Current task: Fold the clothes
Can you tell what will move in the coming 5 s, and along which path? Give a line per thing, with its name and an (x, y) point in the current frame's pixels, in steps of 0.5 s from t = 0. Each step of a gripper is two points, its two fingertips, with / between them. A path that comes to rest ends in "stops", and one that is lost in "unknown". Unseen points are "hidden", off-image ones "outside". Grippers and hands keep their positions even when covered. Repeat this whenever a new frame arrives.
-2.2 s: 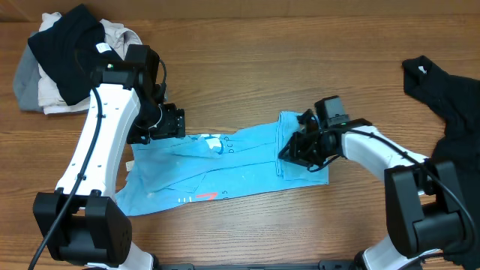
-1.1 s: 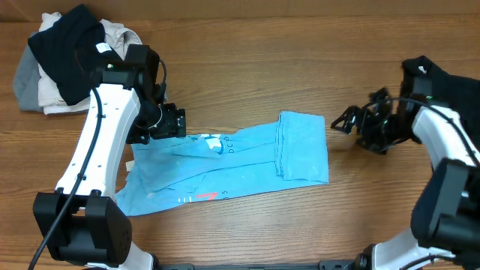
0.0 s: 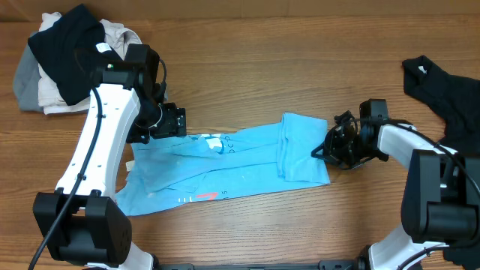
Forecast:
blue t-shirt: (223, 165) (234, 164) (245, 164) (243, 164) (239, 165) stops
robot's right gripper: (314, 156)/(315, 156) (350, 151)/(351, 151) (336, 152)/(337, 152) (308, 157)/(309, 157) (273, 157)/(306, 156) (296, 143)/(303, 144) (290, 142)/(296, 143) (266, 143)/(266, 143) (283, 120)/(287, 122) (300, 128)/(303, 129) (264, 132)/(269, 134)

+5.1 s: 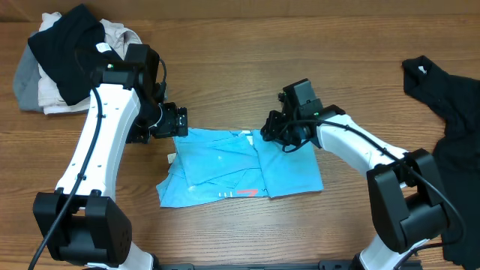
robot's left gripper: (148, 140)/(184, 134) (148, 140)/(184, 135) (150, 140)/(185, 134) (150, 140)/(186, 134) (150, 140)/(186, 134) (150, 140)/(186, 134) (152, 132)/(189, 126) (133, 149)/(162, 135) (149, 160)/(174, 147) (165, 166)/(186, 153) (194, 161)/(208, 151)
robot's right gripper: (261, 133)/(265, 135) (278, 115)/(289, 119) (262, 145)/(263, 146) (258, 138)/(260, 138) (272, 145)/(275, 146) (271, 181)/(272, 181) (266, 151)/(281, 154) (277, 143)/(306, 150) (322, 147)/(358, 158) (329, 157)/(365, 168) (329, 158)/(365, 169)

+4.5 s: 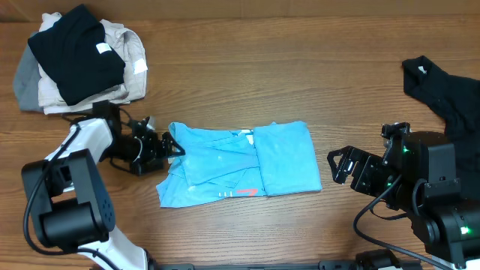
blue t-shirt: (238, 163) (239, 163) (231, 163) (184, 161) (186, 160) (201, 160) stops
robot's left gripper: (165, 166)/(186, 153) (194, 161)/(208, 151) (195, 162)/(196, 162) (130, 154)/(131, 154) (153, 137)/(153, 137) (199, 143)/(203, 143) (214, 144)/(227, 144) (188, 130)/(215, 128) (180, 134)/(204, 128) (192, 137)/(209, 132) (218, 117)/(218, 117)
robot's right gripper: (329, 157)/(365, 168) (329, 158)/(365, 169) (329, 158)/(365, 169) (329, 157)/(364, 168) (327, 155)/(362, 167) (325, 154)/(360, 166) (322, 152)/(357, 165) (322, 150)/(357, 162) stops

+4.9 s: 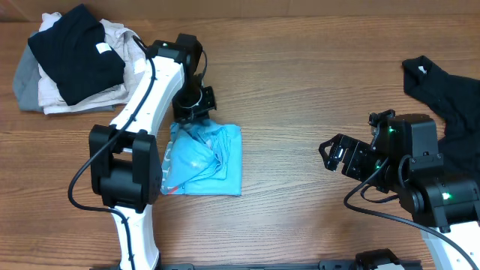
robot's left gripper: (210, 123)/(210, 123) (244, 112)/(262, 108) (199, 118)/(234, 109) (144, 122)/(177, 113) (172, 143)/(201, 139) (181, 139)/(198, 137) (206, 151)/(206, 151) (221, 170)/(226, 170) (208, 163)/(234, 165) (162, 128)/(193, 114) (131, 136)/(165, 121)
robot's right gripper: (320, 149)/(355, 161) (320, 149)/(355, 161) (320, 150)/(355, 162) (311, 150)/(343, 161) (309, 151)/(340, 162) (309, 151)/(340, 162) (309, 151)/(340, 162) (309, 151)/(340, 162) (309, 149)/(340, 160) (275, 137)/(296, 142) (225, 146)/(242, 146)

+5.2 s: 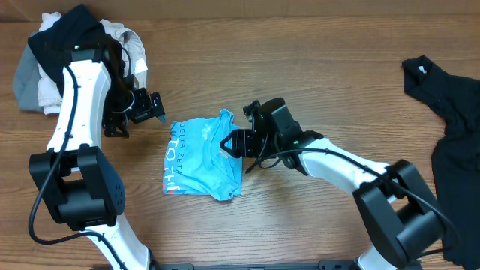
blue t-shirt: (204, 157) (204, 157) (204, 157) (204, 157) (206, 157) (208, 157) (211, 156) (216, 156) stops
robot's left gripper: (130, 136)/(164, 121) (133, 144)/(166, 129) (133, 144)/(166, 129) (133, 143)/(166, 128) (133, 143)/(166, 128) (133, 144)/(166, 129) (133, 144)/(166, 129) (133, 144)/(166, 129) (164, 146)/(173, 142) (200, 165)/(200, 165) (194, 181)/(195, 181)
robot's right gripper: (221, 146)/(237, 146) (216, 148)/(232, 147) (217, 144)/(231, 142) (216, 140)/(230, 138) (220, 140)/(226, 139) (228, 144)/(229, 144) (242, 144)/(244, 144) (262, 141)/(270, 143) (227, 123)/(231, 123) (221, 128)/(221, 128) (221, 136)/(221, 136)

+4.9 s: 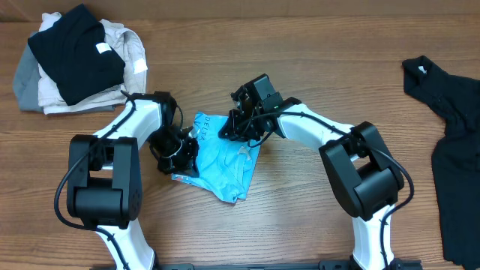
robot's left gripper: (197, 177)/(197, 177) (188, 189)/(188, 189) (183, 148)/(187, 147) (205, 140)/(207, 140) (206, 149)/(208, 148) (197, 124)/(202, 124) (220, 110)/(227, 110) (208, 113)/(219, 112) (176, 105)/(189, 102) (195, 157)/(195, 157) (186, 167)/(186, 167)
robot's right gripper: (220, 135)/(220, 135) (224, 135)/(224, 135) (233, 131)/(233, 131) (235, 163)/(235, 163) (246, 181)/(246, 181) (252, 149)/(252, 150) (248, 157)/(248, 157) (249, 164)/(249, 164) stops

